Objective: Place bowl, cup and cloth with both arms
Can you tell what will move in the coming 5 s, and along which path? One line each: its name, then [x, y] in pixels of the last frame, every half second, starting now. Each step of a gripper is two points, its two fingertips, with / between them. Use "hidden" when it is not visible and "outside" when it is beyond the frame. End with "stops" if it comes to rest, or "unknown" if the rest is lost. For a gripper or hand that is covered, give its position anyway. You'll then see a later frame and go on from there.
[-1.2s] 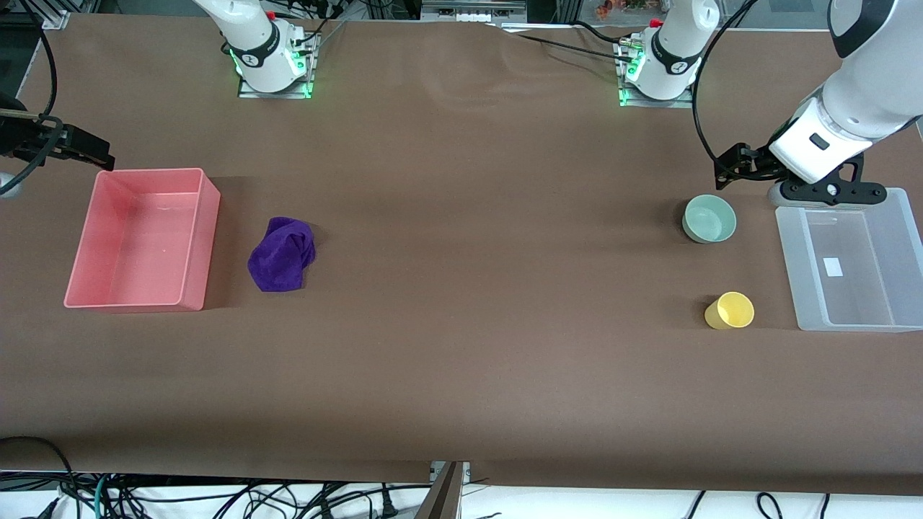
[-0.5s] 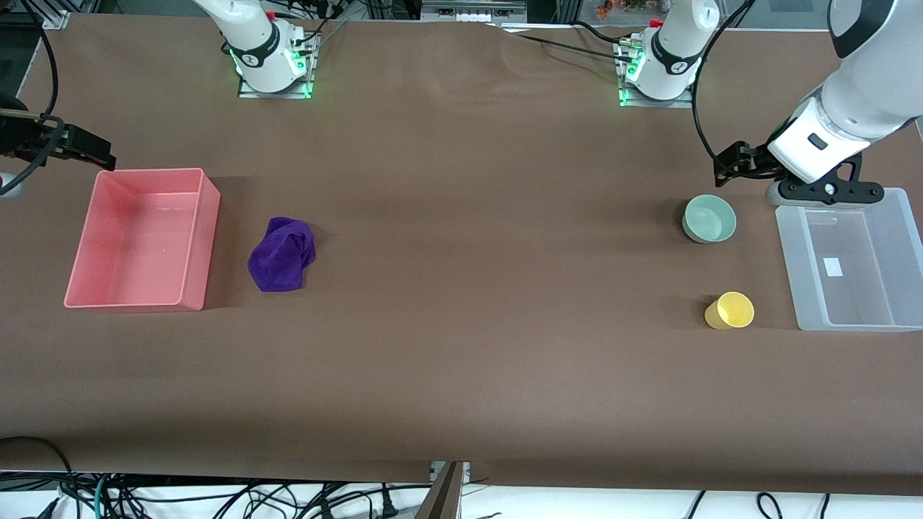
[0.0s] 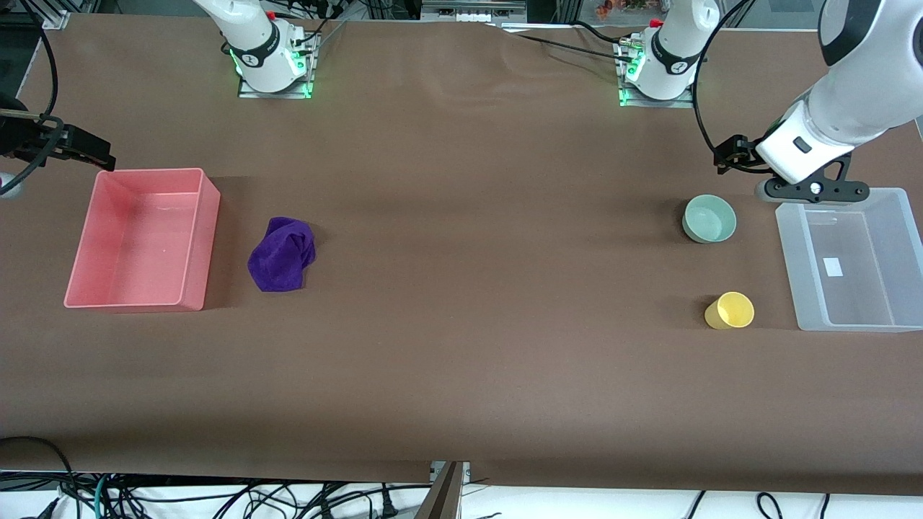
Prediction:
green bowl: [710, 219] [710, 219] [710, 219] [710, 219] [717, 219] [725, 219] [818, 223] [844, 249] [843, 256] stops
robot's left gripper: [721, 169]/[775, 172] [719, 170]/[765, 187] [721, 217]/[756, 242] [716, 225]/[743, 249] [713, 227]/[720, 235] [739, 237]/[740, 238] [843, 241]/[844, 242] [866, 270]/[867, 270] [863, 276]/[874, 286] [857, 295]/[897, 328] [741, 314]/[777, 326]
robot's right gripper: [48, 161]/[110, 165] [75, 184]/[132, 187] [155, 233]/[202, 233] [246, 246]/[285, 251] [272, 246]/[307, 250] [282, 245]/[294, 246] [224, 222]/[224, 222] [228, 240]/[238, 240] [263, 248]/[298, 251] [279, 245]/[297, 246] [287, 245]/[288, 245]

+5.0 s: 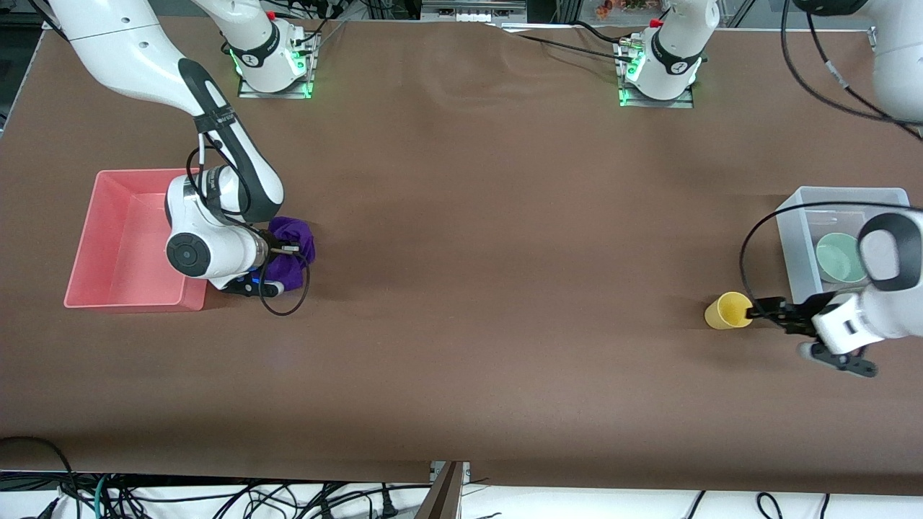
purple cloth: [283, 255] [275, 246] [234, 241] [191, 238] [163, 235] stops
yellow cup: [730, 310] [730, 310] [769, 297] [811, 282] [842, 269] [851, 260] stops
robot's left gripper: [746, 314]/[783, 327] [729, 307]/[762, 317] [734, 310]/[747, 315] [773, 310]/[774, 311] [899, 264]/[900, 264] [881, 255]/[888, 257] [870, 254]/[907, 269] [824, 252]/[873, 274] [740, 247]/[790, 264] [712, 226]/[763, 236] [746, 195]/[799, 201]
robot's right gripper: [287, 245]/[289, 245] [252, 234]/[254, 234] [121, 198]/[123, 198] [119, 211]/[121, 211] [78, 215]/[110, 207] [68, 181]/[123, 167] [42, 166]/[105, 161] [41, 157]/[106, 152] stops

